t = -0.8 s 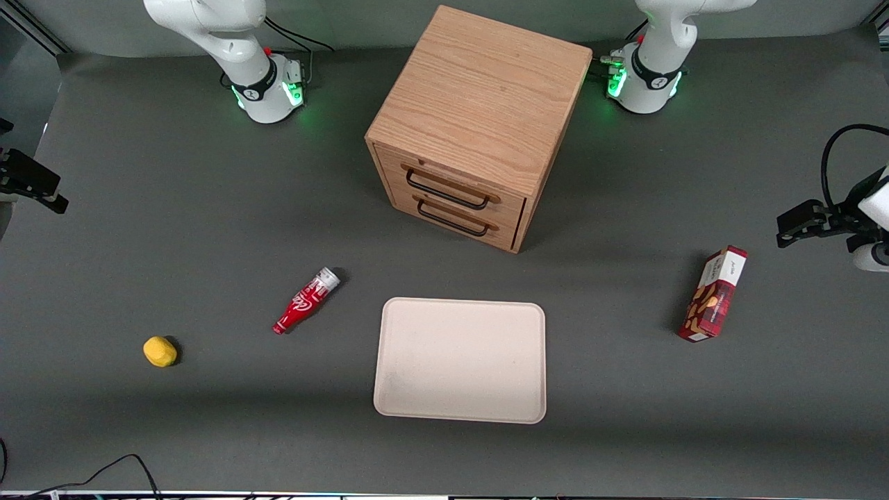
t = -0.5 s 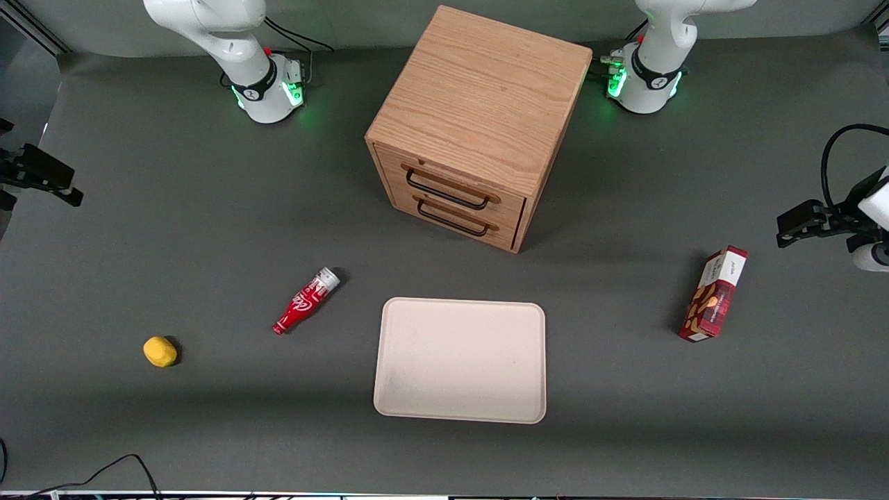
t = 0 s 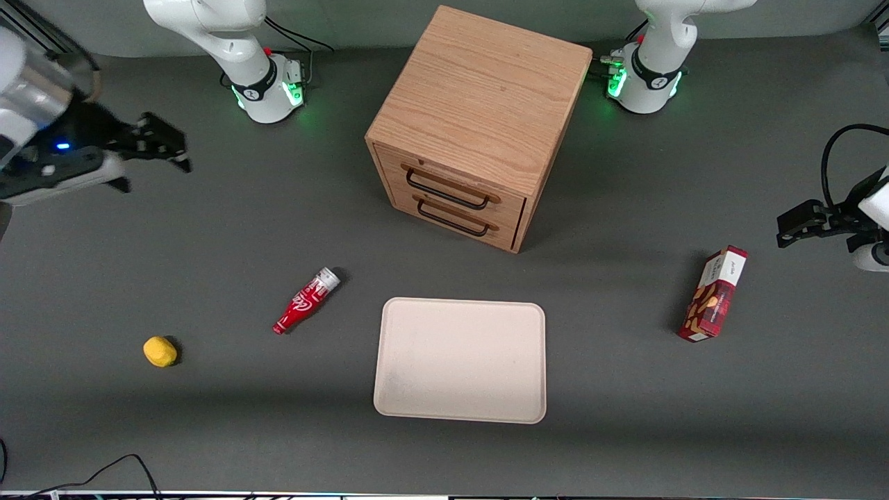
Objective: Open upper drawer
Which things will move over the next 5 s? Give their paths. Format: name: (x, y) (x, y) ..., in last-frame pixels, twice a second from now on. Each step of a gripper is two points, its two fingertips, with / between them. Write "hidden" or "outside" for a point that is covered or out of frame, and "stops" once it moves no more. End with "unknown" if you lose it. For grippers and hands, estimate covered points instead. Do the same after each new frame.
wooden upper drawer with black handle: (475, 125) (475, 125) (475, 125) (475, 125) (475, 125) (475, 125) (475, 125) (475, 125) (475, 126) (470, 137) (461, 155)
gripper: (131, 187)/(187, 169) (254, 182)/(298, 150) (329, 201)/(366, 166) (366, 222)/(402, 188) (393, 234)/(429, 203) (405, 232)/(438, 204) (416, 217)/(447, 188) (411, 213)/(442, 184) (416, 218)/(447, 189) (405, 234)/(437, 205) (393, 252)/(425, 223)

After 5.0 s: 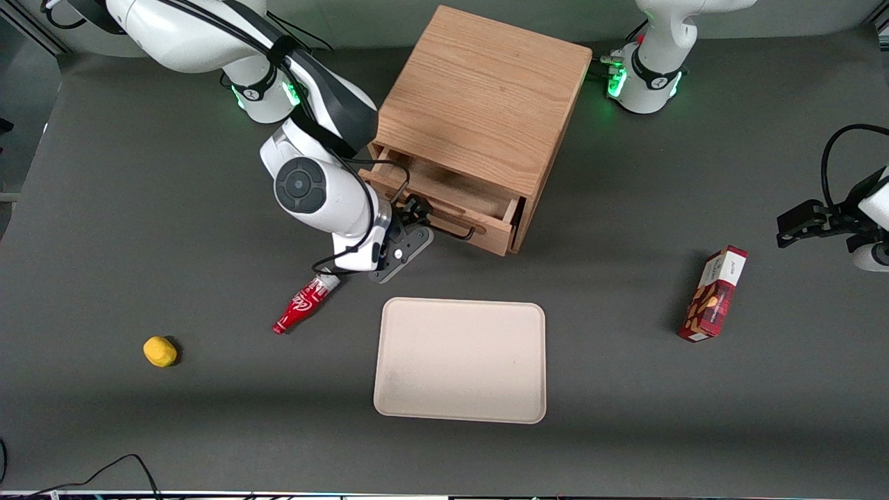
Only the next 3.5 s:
wooden upper drawer with black handle: (463, 153) (448, 183) (442, 196) (435, 211) (428, 226) (424, 236) stops
gripper: (394, 250)/(426, 222) (368, 277)/(399, 246) (357, 290)/(387, 257) (348, 305)/(379, 272) (335, 322)/(367, 288) (332, 323)/(366, 290) (292, 289)/(335, 260) (125, 282)/(179, 268)

